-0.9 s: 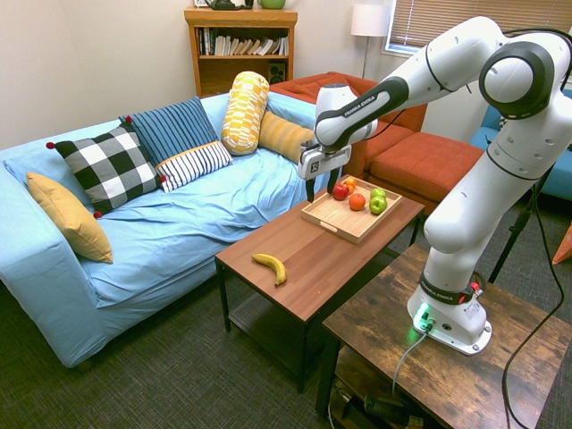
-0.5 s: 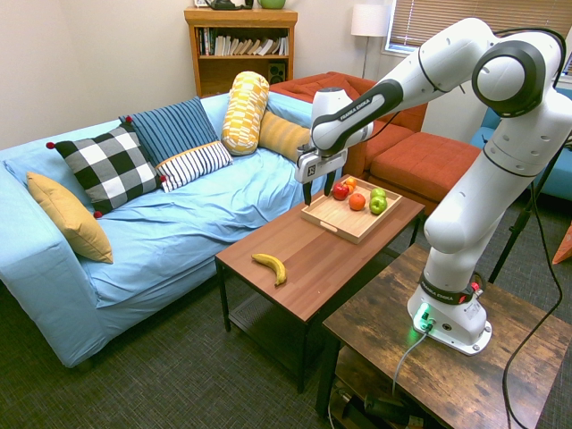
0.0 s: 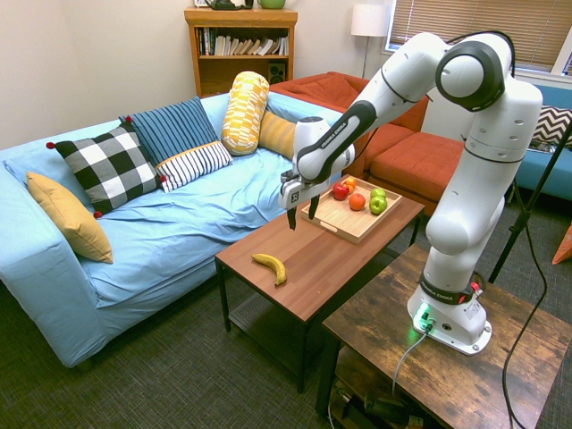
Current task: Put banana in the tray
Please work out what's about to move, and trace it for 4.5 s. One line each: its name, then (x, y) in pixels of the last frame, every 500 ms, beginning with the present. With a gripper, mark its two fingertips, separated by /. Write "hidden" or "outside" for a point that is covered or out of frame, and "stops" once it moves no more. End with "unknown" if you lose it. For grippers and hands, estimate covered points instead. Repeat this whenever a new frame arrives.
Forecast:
yellow banana: (273, 266) (273, 266) (273, 267) (273, 267) (275, 261) (281, 237) (306, 208) (334, 196) (345, 208) (347, 214)
robot gripper: (293, 230)/(311, 219) (272, 263)/(291, 252) (271, 267)/(287, 257) (271, 269)/(284, 260) (273, 264)/(283, 257) (279, 241)/(287, 233) (304, 212)/(312, 206) (333, 199)/(341, 194) (344, 210)/(352, 206) (346, 216)/(356, 212)

